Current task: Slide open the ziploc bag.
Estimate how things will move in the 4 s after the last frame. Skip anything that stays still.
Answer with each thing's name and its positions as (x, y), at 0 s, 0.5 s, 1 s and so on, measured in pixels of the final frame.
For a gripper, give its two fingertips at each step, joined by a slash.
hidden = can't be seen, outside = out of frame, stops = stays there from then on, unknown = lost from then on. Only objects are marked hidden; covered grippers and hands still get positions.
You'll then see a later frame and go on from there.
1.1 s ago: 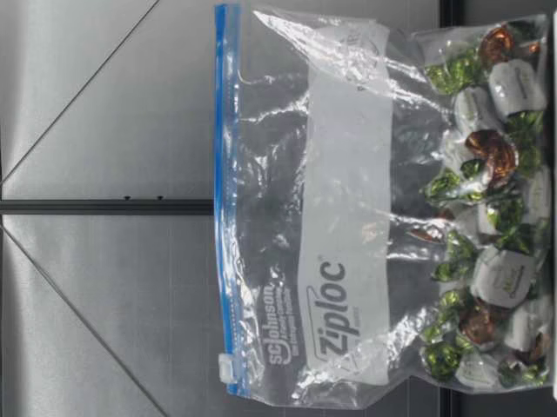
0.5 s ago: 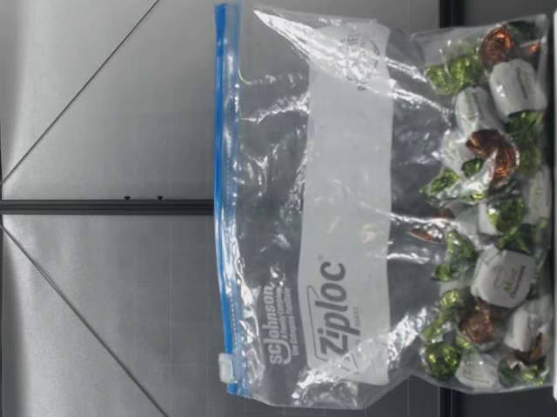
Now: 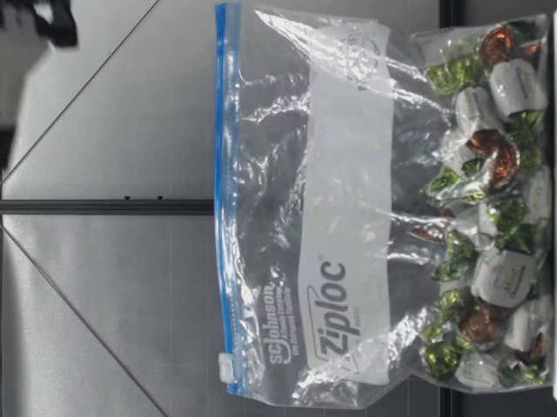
robot's right gripper: outside (53, 258)/(94, 242) (84, 290)/(127, 266) (107, 350)/(148, 322) (161, 384)/(193, 352) (203, 392)/(227, 358) (218, 376)/(227, 363) (233, 313)/(236, 310) (255, 108)/(257, 112)

